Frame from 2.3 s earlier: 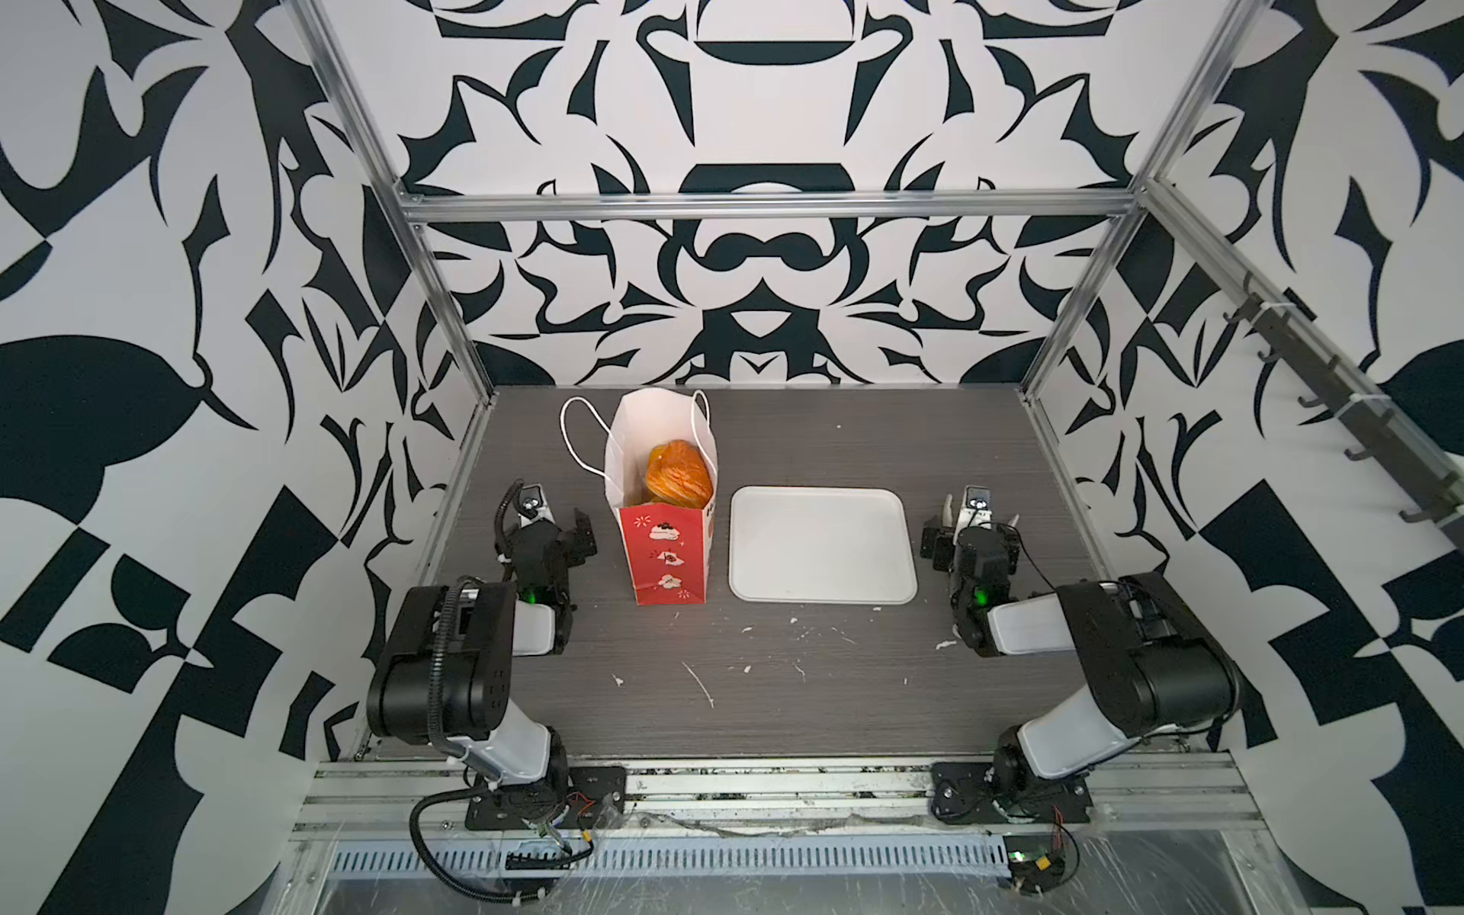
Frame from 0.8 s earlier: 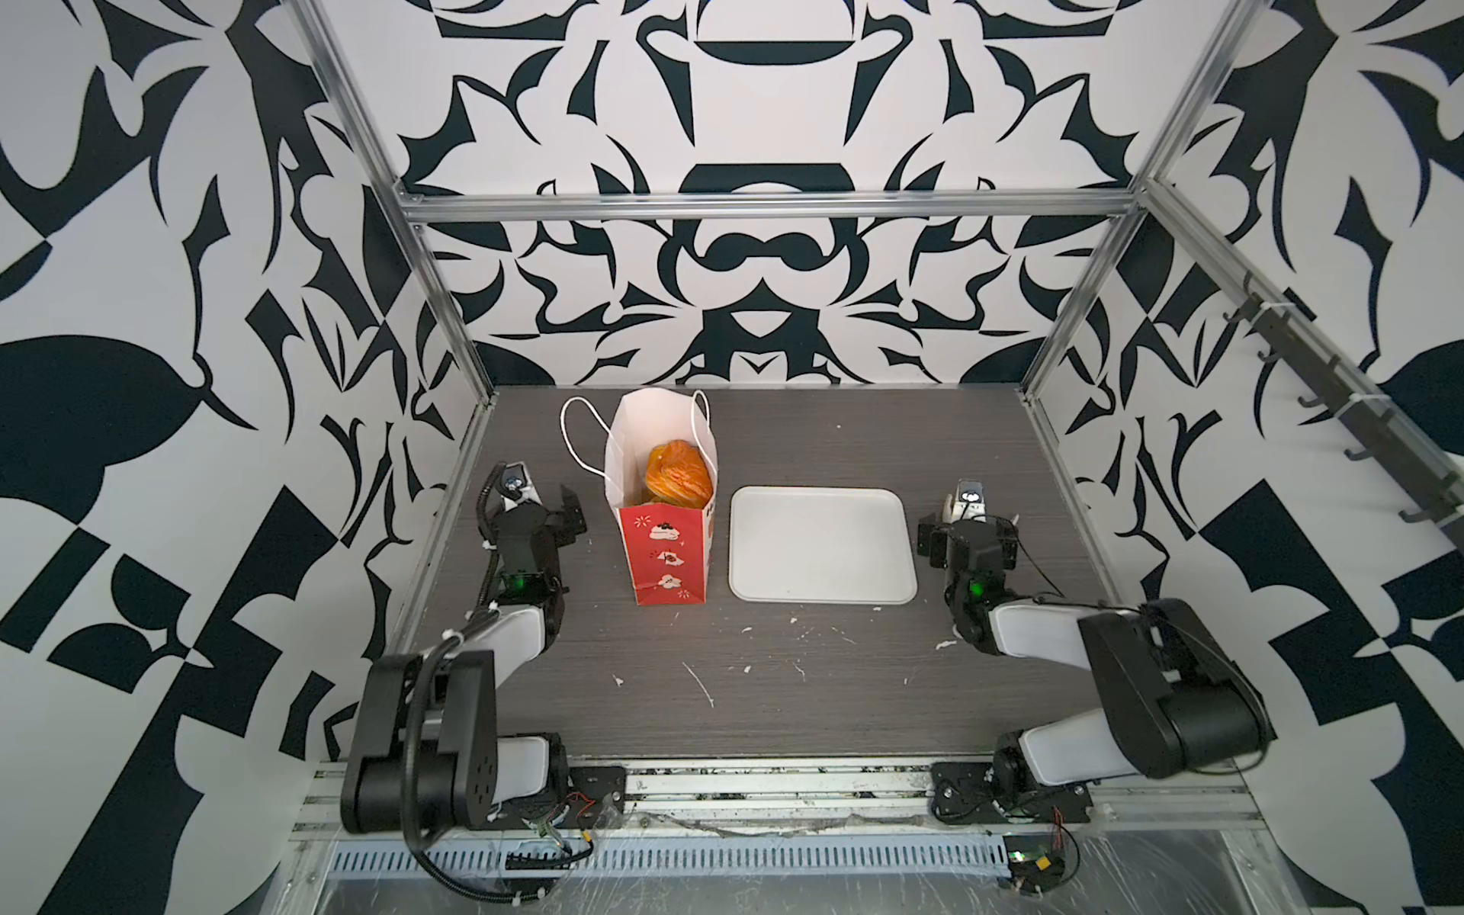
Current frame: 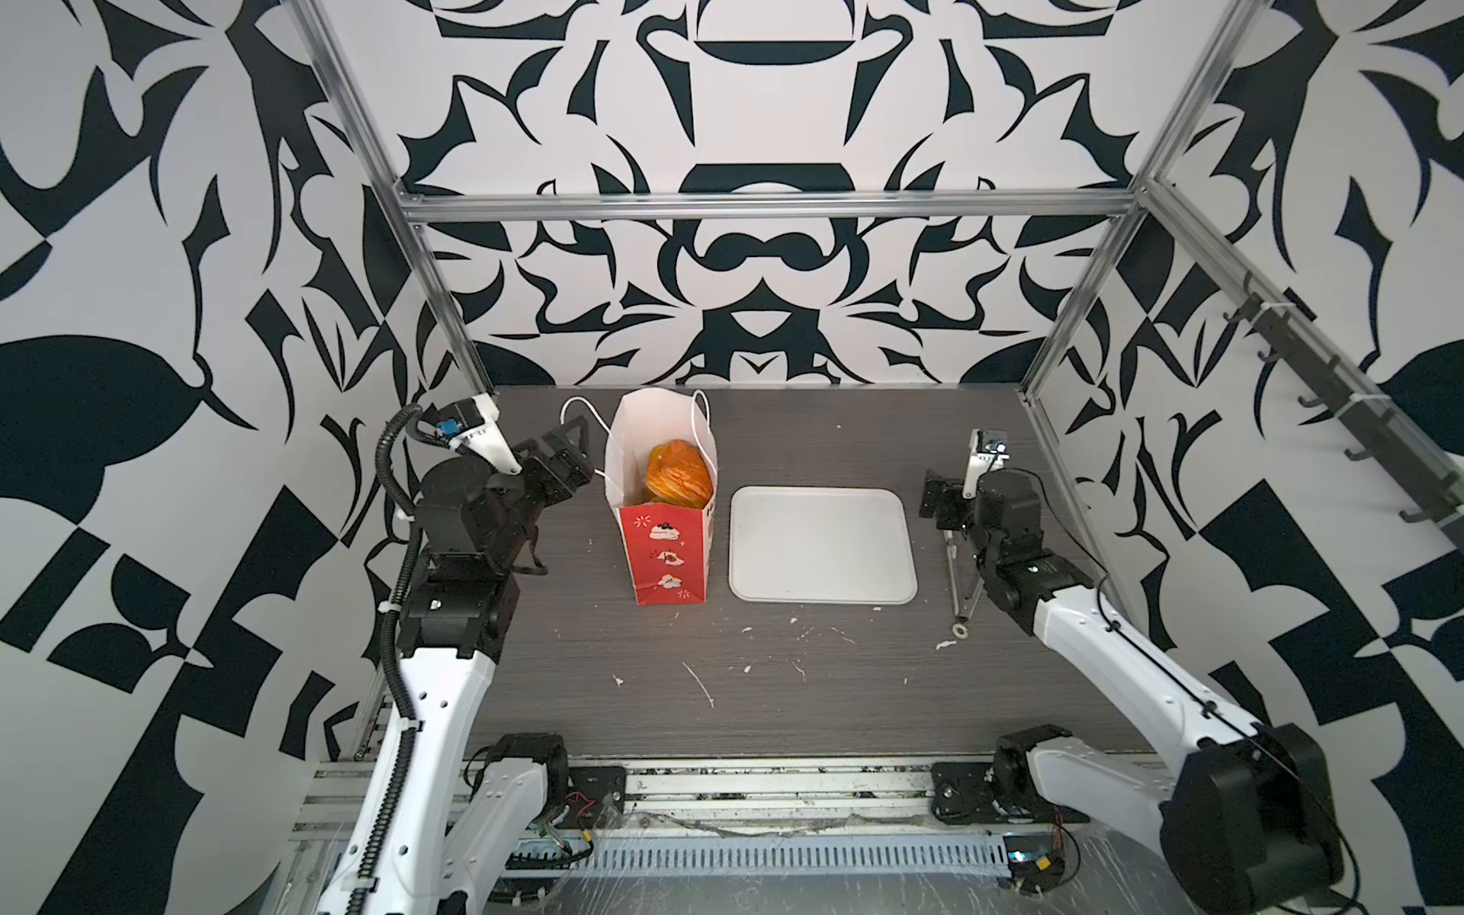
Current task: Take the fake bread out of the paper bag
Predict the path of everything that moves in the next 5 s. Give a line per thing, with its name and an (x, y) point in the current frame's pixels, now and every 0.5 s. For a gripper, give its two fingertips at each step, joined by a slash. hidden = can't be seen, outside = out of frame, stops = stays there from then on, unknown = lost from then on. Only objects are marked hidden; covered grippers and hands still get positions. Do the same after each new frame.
red and white paper bag: (663, 499) (663, 499) (663, 499) (665, 499) (641, 467) (633, 434) (640, 407) (664, 424) (672, 451) stops
triangular orange pastry: (677, 474) (677, 474) (677, 474) (679, 474) (658, 448) (653, 421) (663, 399) (681, 424) (695, 456) (700, 469) hidden
robot's left gripper: (536, 441)/(585, 421) (588, 466)/(635, 446) (593, 466)/(627, 452) (615, 455)/(617, 454) (620, 412)/(622, 412) (614, 368)/(616, 368) (618, 326)/(619, 326) (671, 382)/(672, 382) (687, 439)/(688, 439) (712, 439)/(717, 443) (716, 438)/(720, 442)
robot's right gripper: (930, 473)/(991, 478) (923, 484)/(983, 488) (920, 486)/(979, 489) (917, 493)/(976, 496) (913, 499)/(971, 501) (910, 500)/(968, 502) (907, 504)/(964, 505) (902, 509)/(957, 509) (903, 526)/(958, 530) (928, 530)/(987, 542) (945, 547)/(1005, 565)

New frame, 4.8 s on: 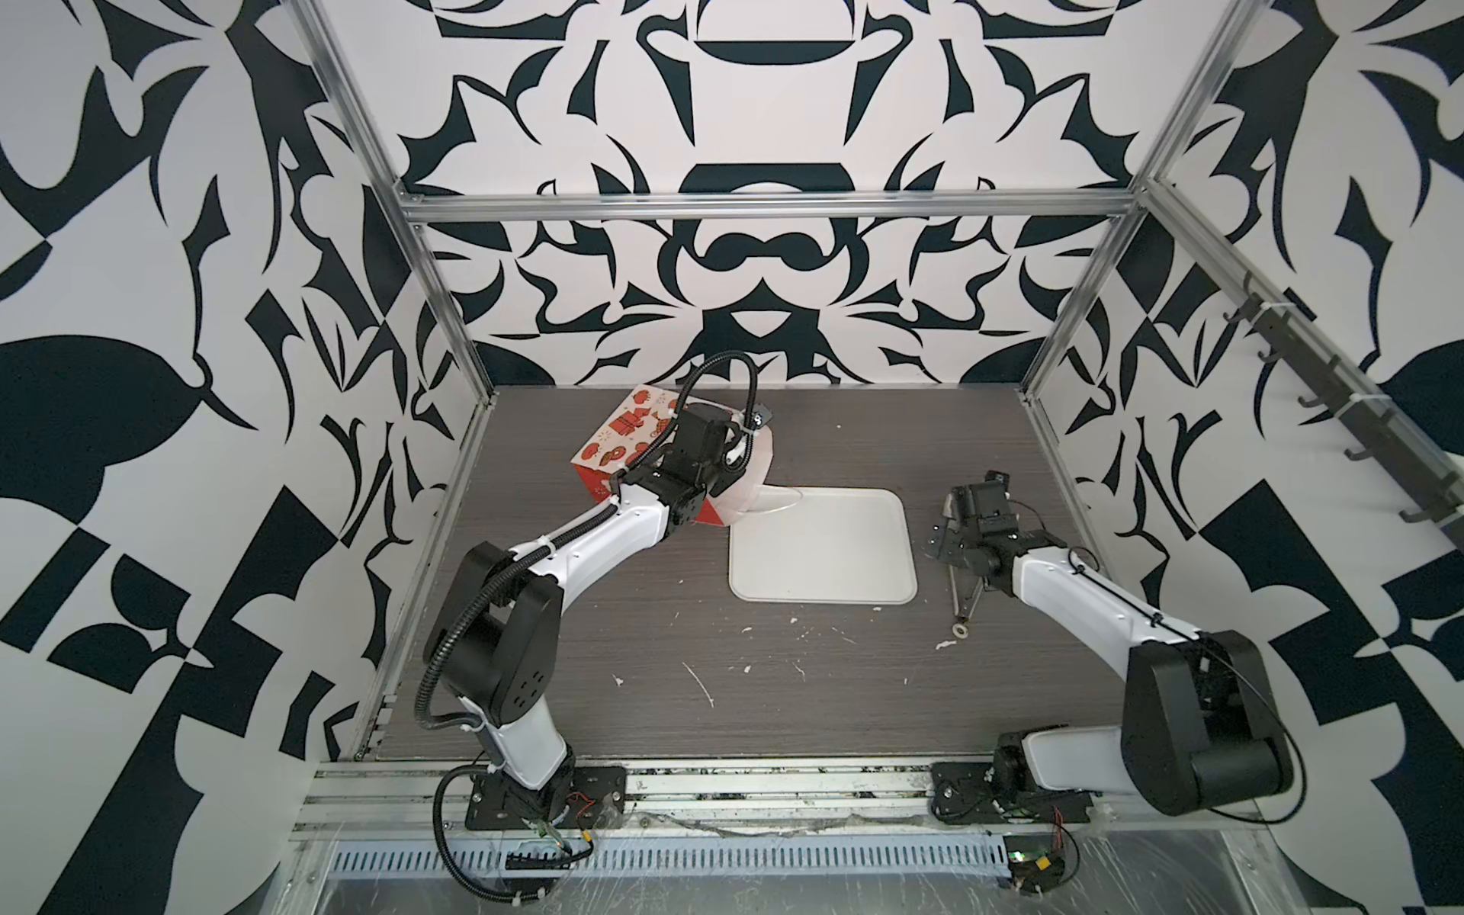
red and white paper bag: (670, 455) (653, 461) (645, 462) stops
metal tongs with cream tips: (958, 565) (958, 565) (958, 565) (959, 565) (961, 565) (965, 567) (877, 537) (778, 540) (739, 528) (730, 517) (729, 513)
robot's left gripper: (720, 437)/(723, 442) (696, 446)/(700, 450) (683, 450)/(687, 453) stops
robot's right gripper: (944, 538)/(1004, 554) (940, 558)/(999, 578) (944, 580)/(999, 607) (938, 574)/(990, 599) (950, 569)/(978, 582) (957, 577)/(969, 582) (883, 538)/(894, 541) (772, 549)/(780, 549) (730, 538)/(738, 539) (720, 531)/(733, 533) (722, 529)/(736, 531)

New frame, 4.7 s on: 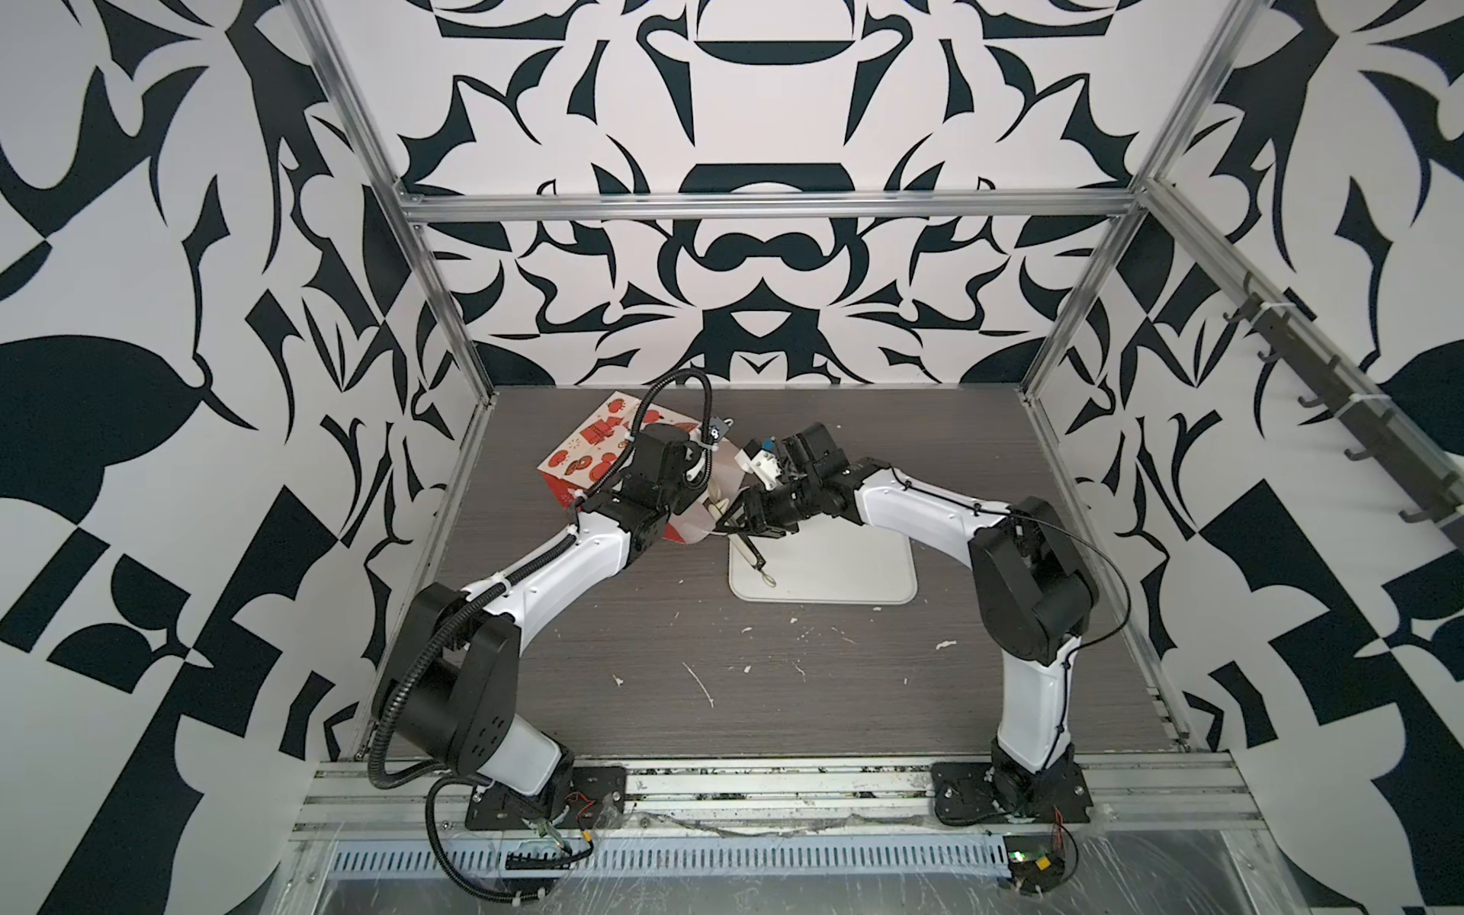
metal tongs with cream tips: (727, 515) (730, 512) (726, 495) (723, 492) (725, 494) (750, 508) (804, 516) (881, 527) (904, 543) (889, 560) (874, 576)
triangular orange pastry: hidden hidden hidden hidden hidden (714, 480) (752, 474) (835, 484) (866, 502) (853, 515) (839, 528)
robot's right gripper: (718, 528)/(731, 530) (725, 530)/(740, 533) (718, 512)/(736, 515) (720, 516)/(738, 519) (726, 516)/(735, 517) (741, 521)/(750, 522) (792, 530)/(802, 530) (865, 543)/(877, 541) (918, 555)/(931, 549) (883, 570)/(895, 563) (865, 595)/(887, 584)

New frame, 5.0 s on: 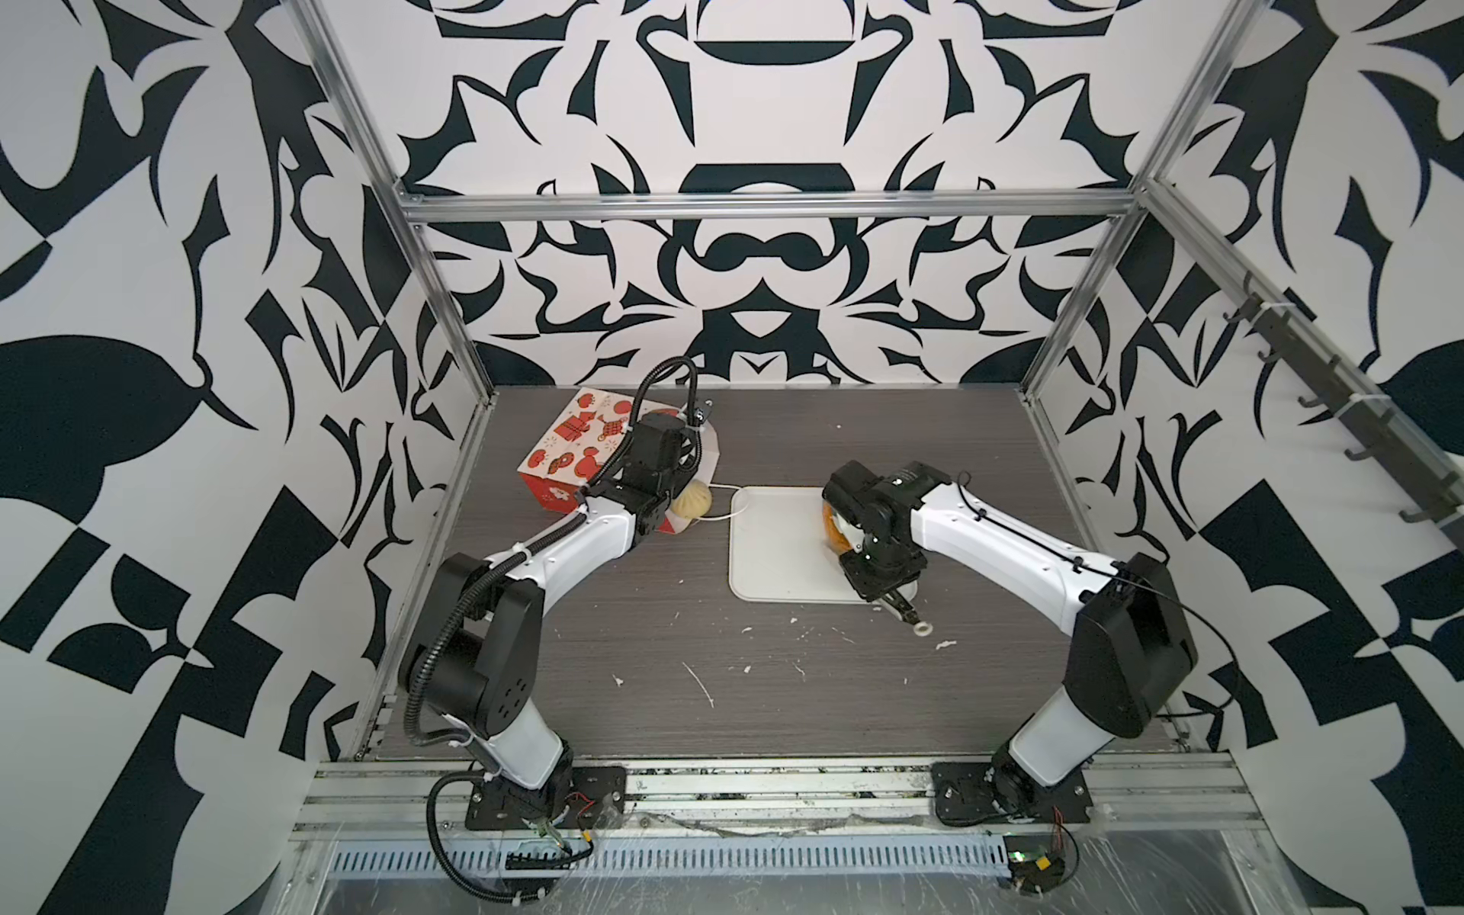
metal tongs with cream tips: (874, 576) (871, 570) (865, 563) (844, 551) (800, 530) (763, 515) (739, 510) (729, 516) (729, 523) (731, 523) (749, 525)
robot's right gripper: (865, 595)/(887, 584) (863, 595)/(886, 585) (852, 583)/(876, 573) (834, 570)/(856, 562) (801, 552)/(820, 545) (748, 528)/(768, 522) (730, 520)/(752, 513) (722, 532)/(744, 524) (725, 545)/(739, 539) (728, 543)/(739, 538) (740, 532)/(750, 527)

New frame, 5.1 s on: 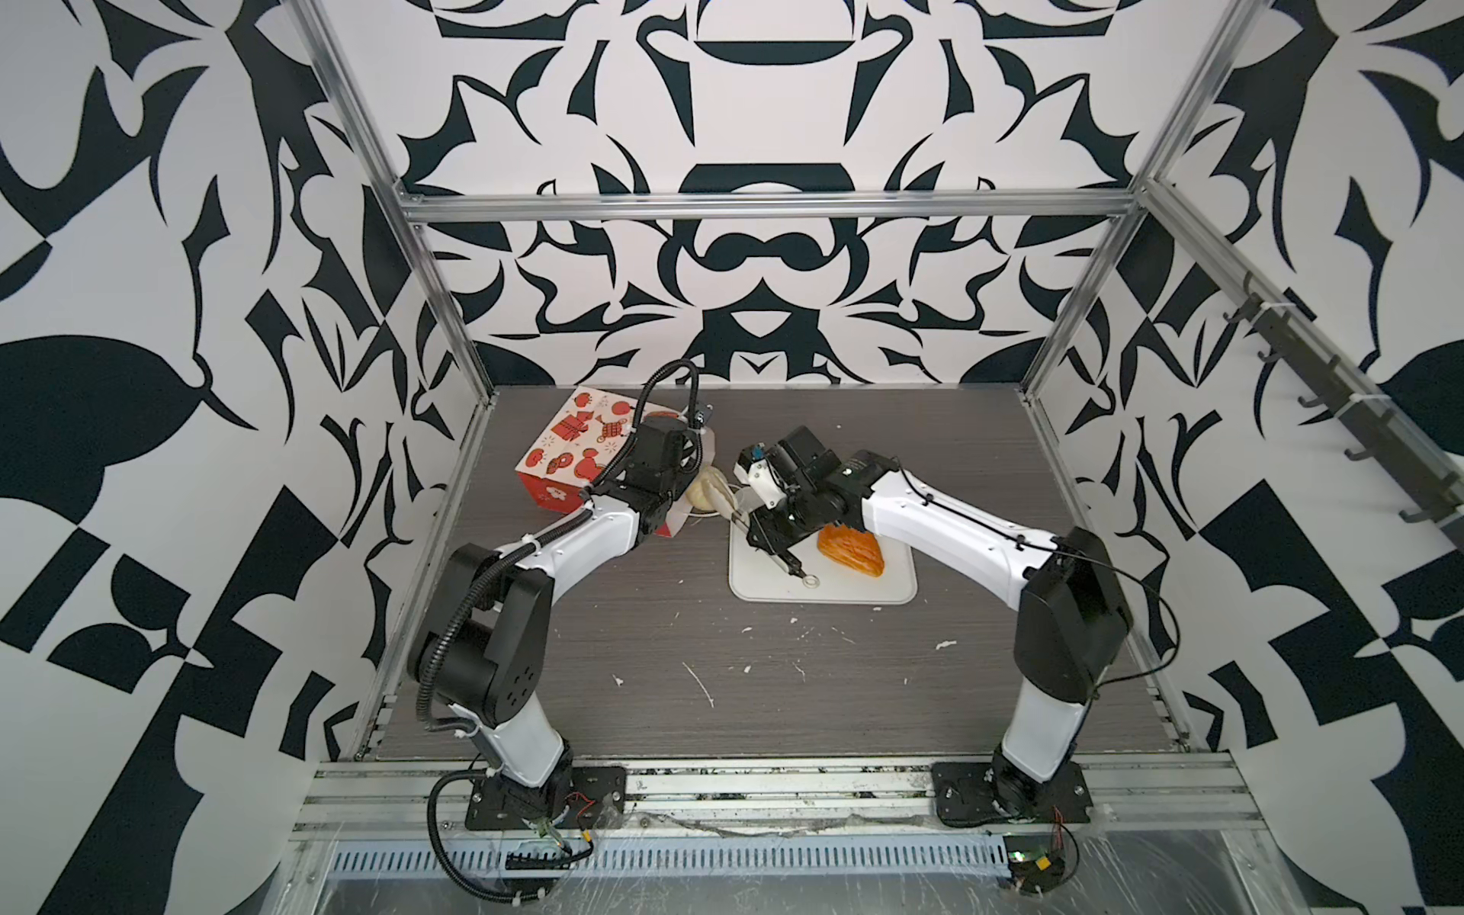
metal tongs with cream tips: (753, 526) (804, 547) (845, 573) (849, 566) (854, 559) (856, 558) (857, 561) (858, 565) (822, 546) (787, 526) (729, 489)
triangular orange pastry: (851, 549) (852, 549) (857, 546) (865, 545) (873, 543) stops
pale round bun: (709, 490) (757, 503) (802, 527) (808, 520) stops
robot's right gripper: (749, 540)/(759, 535) (801, 556)/(812, 550) (837, 586)/(849, 583) (857, 580)/(869, 578) (845, 564)/(856, 563) (847, 567)/(858, 566) (851, 573)/(866, 572) (848, 572)/(869, 571) (850, 553)/(869, 551) (785, 542)/(801, 538) (724, 505)/(739, 502)

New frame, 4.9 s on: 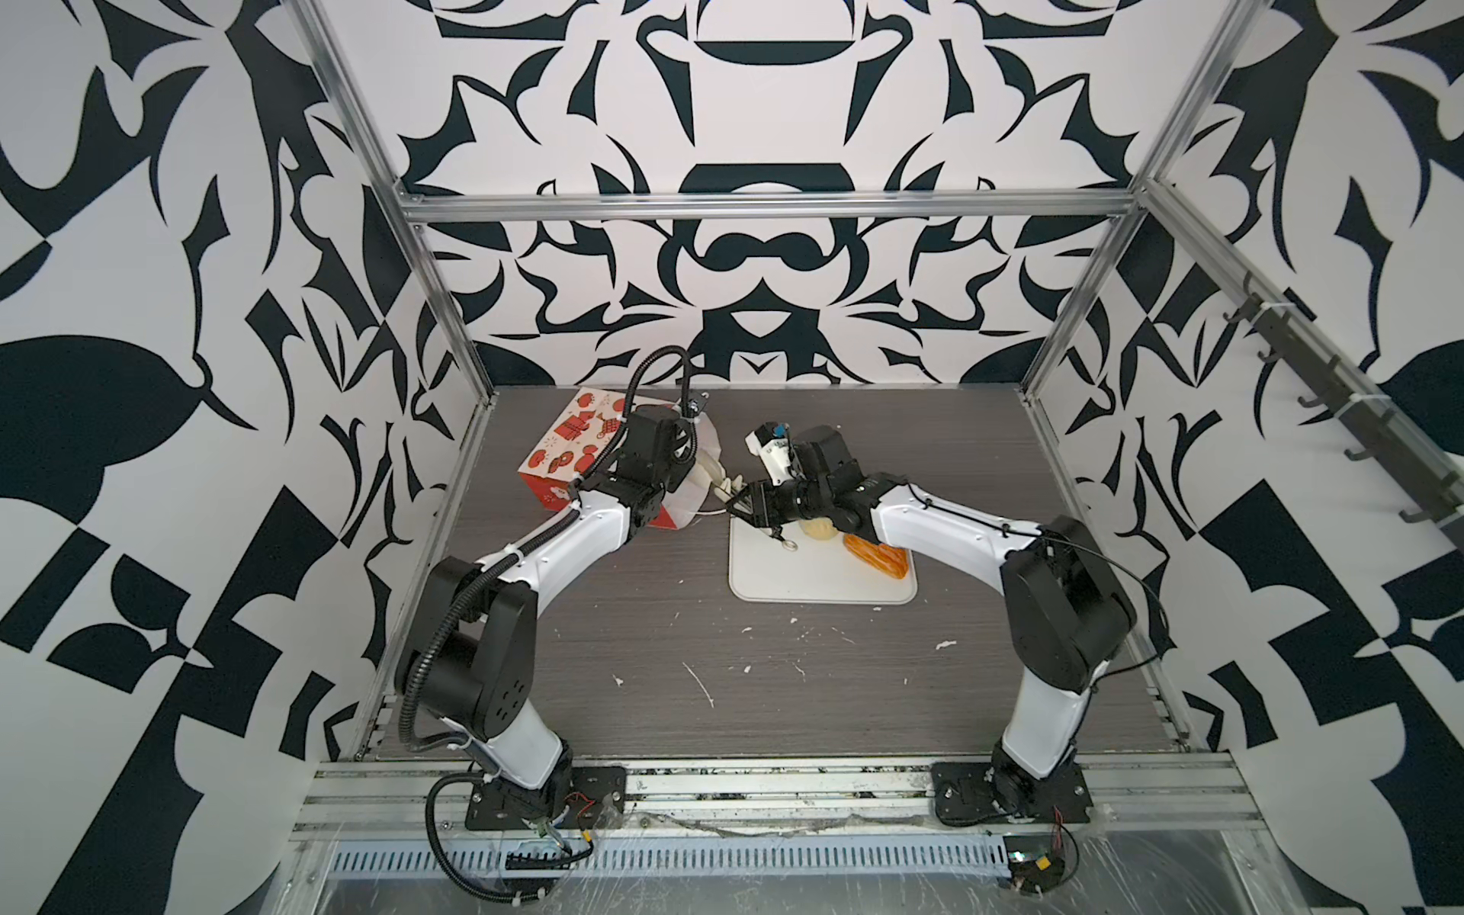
metal tongs with cream tips: (734, 490) (707, 487) (697, 482) (687, 479) (678, 477) (675, 477) (682, 479) (689, 481) (702, 486) (725, 487) (752, 493)
robot's right gripper: (728, 507)/(742, 504) (705, 502)/(721, 499) (696, 495)/(713, 492) (688, 494)/(705, 492) (678, 491)/(693, 490) (675, 486)/(688, 487) (675, 487)/(684, 487) (683, 493)/(692, 493) (699, 496)/(706, 496) (717, 498)/(724, 497) (744, 505)/(753, 503)

